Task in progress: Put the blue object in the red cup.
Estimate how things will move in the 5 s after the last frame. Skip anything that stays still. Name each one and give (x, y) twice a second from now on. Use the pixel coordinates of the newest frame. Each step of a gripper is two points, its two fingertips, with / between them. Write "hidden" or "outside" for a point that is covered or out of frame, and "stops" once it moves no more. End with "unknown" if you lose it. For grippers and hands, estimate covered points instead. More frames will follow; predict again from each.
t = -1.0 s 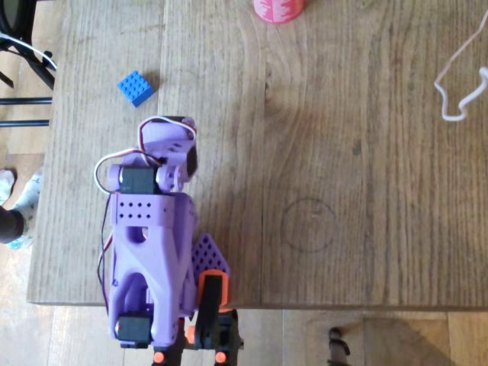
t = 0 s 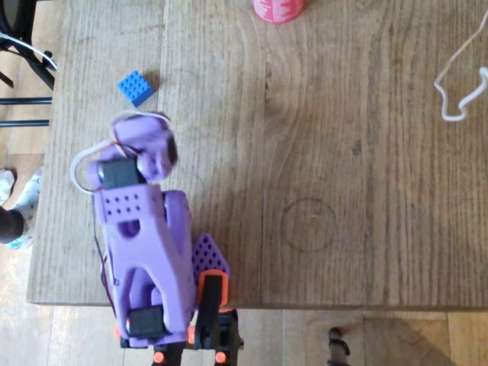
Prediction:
blue toy brick: (136, 88) (136, 88) (136, 88) (136, 88) (136, 88) hidden hidden (144, 97) hidden hidden hidden
purple robot gripper: (161, 146)/(160, 152) (137, 104)/(133, 109) (125, 90)/(118, 93) (133, 93)/(116, 94) (144, 100)/(119, 97) (149, 106)/(124, 95) (154, 112)/(130, 93) (151, 111)/(131, 91) outside outside outside

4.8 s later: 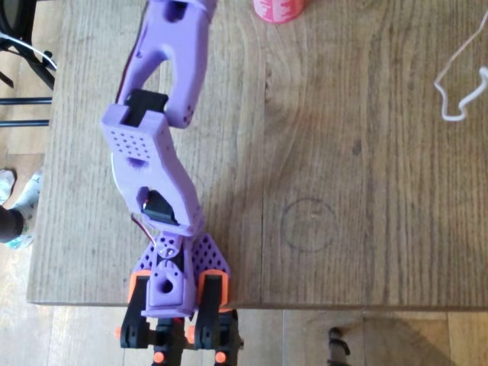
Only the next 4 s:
purple robot gripper: outside outside outside outside outside outside (188, 90)/(183, 94) (193, 111)/(189, 117) (196, 124)/(193, 130)

